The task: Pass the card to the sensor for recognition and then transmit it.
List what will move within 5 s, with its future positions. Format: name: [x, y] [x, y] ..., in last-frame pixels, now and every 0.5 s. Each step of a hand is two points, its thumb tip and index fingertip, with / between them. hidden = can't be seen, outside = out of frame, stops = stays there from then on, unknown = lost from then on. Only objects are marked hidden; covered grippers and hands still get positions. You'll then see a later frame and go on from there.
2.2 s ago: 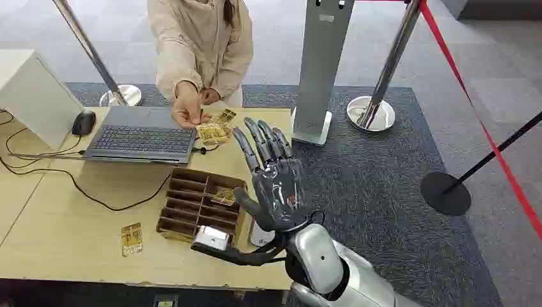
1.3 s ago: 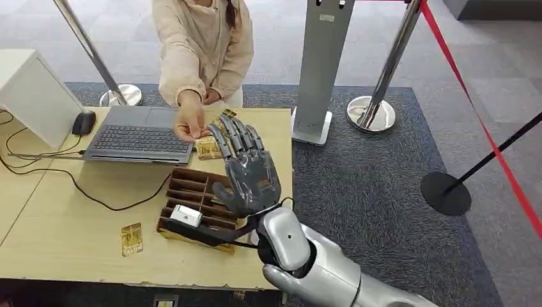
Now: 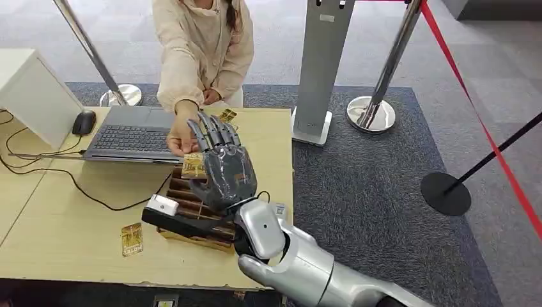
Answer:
gold card: [196, 165] [197, 162] [198, 158] [218, 165] [243, 173] [262, 190] [266, 206] [261, 215] [258, 218] [256, 217] [254, 215]
robot hand: [192, 184]/[190, 121] [196, 174]/[194, 136] [199, 165]/[198, 150] [219, 169]/[218, 159] [244, 177]/[243, 167] [261, 193]/[260, 183] [263, 210]/[264, 199] [259, 221]/[260, 210] [256, 223]/[257, 213] stops
human hand on the left: [186, 151]/[196, 148] [205, 135]/[214, 136] [223, 119]/[233, 124] [210, 96]/[219, 99] [188, 70]/[198, 72] [181, 60]/[192, 61] stops

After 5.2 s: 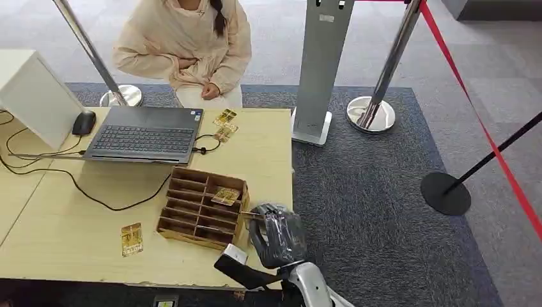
gold card: [253, 215] [233, 180] [213, 145] [202, 122] [204, 116] [203, 112] [236, 112] [256, 125] [259, 129] stops
robot hand: [253, 220]/[253, 211] [234, 187]/[234, 176] [215, 153]/[215, 141] [205, 130]/[204, 117] [208, 123]/[203, 111] [206, 120]/[204, 105] [190, 144]/[189, 85] [184, 168]/[176, 100] [196, 208]/[192, 142] [215, 233]/[216, 169] [221, 247]/[224, 183]
human hand on the left: [184, 60]/[196, 61] [184, 60]/[197, 61] [184, 60]/[197, 61] [189, 71]/[196, 77] [202, 98]/[194, 116] [199, 108]/[200, 128] [232, 107]/[242, 119] [239, 111]/[249, 120] [216, 94]/[222, 103] [211, 90]/[216, 99] [211, 90]/[216, 99]

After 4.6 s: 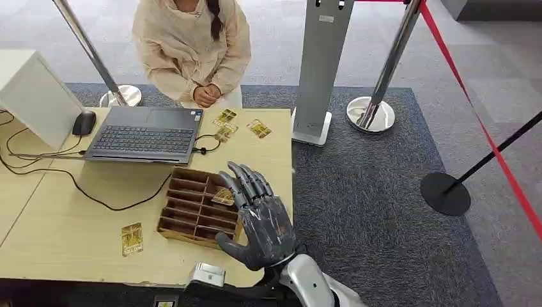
gold card: [225, 117] [225, 117] [225, 117] [225, 117] [225, 117] [225, 117] [225, 117] [225, 117] [225, 117] [225, 117] [215, 92]
robot hand: [219, 237]/[221, 173] [222, 250]/[225, 185] [223, 261]/[226, 197] [213, 252]/[208, 210] [197, 239]/[190, 222] [182, 247]/[172, 212] [175, 250]/[163, 209] [174, 250]/[162, 211] [179, 248]/[167, 210] [189, 246]/[178, 208] [205, 245]/[199, 206]
human hand on the left: [211, 90]/[216, 99] [211, 90]/[216, 99] [211, 90]/[216, 99] [206, 88]/[211, 97] [200, 83]/[206, 91] [202, 76]/[207, 84] [201, 75]/[205, 84] [197, 79]/[201, 89] [199, 84]/[203, 94] [227, 105]/[230, 114] [217, 85]/[218, 94]
human hand on the right: [207, 87]/[202, 98] [207, 87]/[202, 98] [207, 87]/[202, 98] [201, 82]/[199, 93] [195, 77]/[193, 88] [195, 81]/[191, 91] [196, 82]/[192, 92] [197, 81]/[193, 91] [198, 81]/[191, 92] outside [212, 87]/[207, 98]

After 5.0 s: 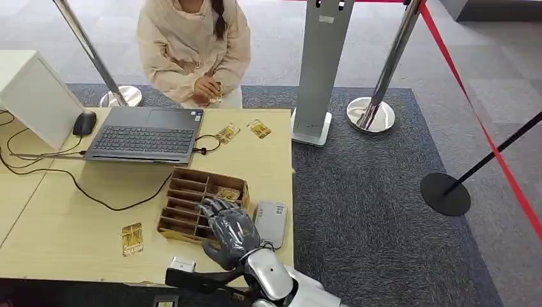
gold card: [215, 92] [207, 102] [208, 102] [208, 102] [208, 102] [208, 102] [208, 102] [208, 102] [207, 98] [200, 99] [201, 99]
robot hand: [205, 245]/[199, 206] [207, 244]/[199, 209] [201, 244]/[195, 211] [196, 244]/[191, 212] [198, 244]/[194, 213] [204, 241]/[200, 214] [208, 236]/[203, 216] [209, 232]/[205, 215] [198, 229]/[192, 204] [188, 222]/[179, 196] [196, 221]/[186, 181]
human hand on the left: [217, 85]/[218, 94] [207, 92]/[210, 101] [207, 92]/[210, 101] [207, 92]/[211, 101] [207, 92]/[211, 101] [207, 92]/[211, 101] [207, 92]/[211, 101] [208, 90]/[213, 100] [210, 87]/[216, 97] [216, 82]/[224, 92] [219, 80]/[226, 89]
human hand on the right: [212, 87]/[207, 98] [207, 88]/[205, 99] [207, 88]/[205, 99] [207, 88]/[206, 99] [207, 88]/[206, 99] [207, 88]/[206, 99] [207, 88]/[206, 99] [208, 88]/[206, 99] [207, 90]/[203, 100] [202, 92]/[197, 101] [199, 94]/[194, 102]

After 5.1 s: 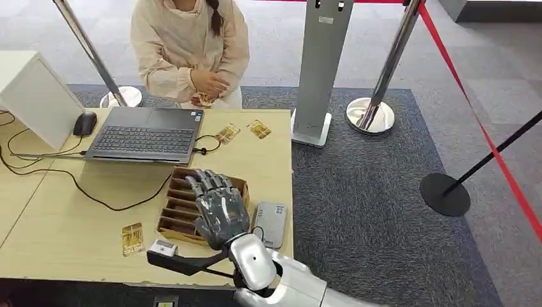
robot hand: [198, 221]/[188, 178] [214, 214]/[211, 184] [214, 213]/[211, 183] [216, 211]/[211, 181] [218, 209]/[213, 180] [218, 209]/[213, 181] [220, 211]/[217, 183] [220, 210]/[217, 186] [220, 209]/[217, 188] stops

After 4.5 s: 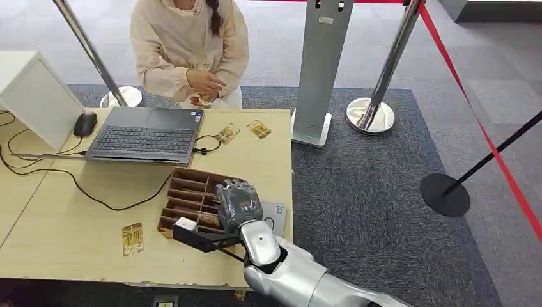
gold card: [225, 203] [225, 202] [225, 202] [225, 202] hidden hidden hidden hidden [218, 149] [237, 142] [252, 137]
robot hand: [220, 209]/[218, 191] [220, 208]/[218, 191] [221, 207]/[219, 192] [220, 206]/[218, 191] [215, 200]/[213, 186] [211, 193]/[208, 179] [210, 180]/[208, 165] [208, 166]/[207, 151] [206, 157]/[204, 137] [197, 164]/[192, 121] [191, 170]/[183, 109]
human hand on the left: [218, 80]/[224, 88] [218, 80]/[224, 89] [219, 81]/[225, 89] [219, 81]/[225, 90] [219, 81]/[226, 90] [219, 85]/[225, 94] [215, 106]/[219, 116] [211, 126]/[213, 138] [211, 141]/[212, 153] [226, 131]/[231, 140] [237, 124]/[246, 130]

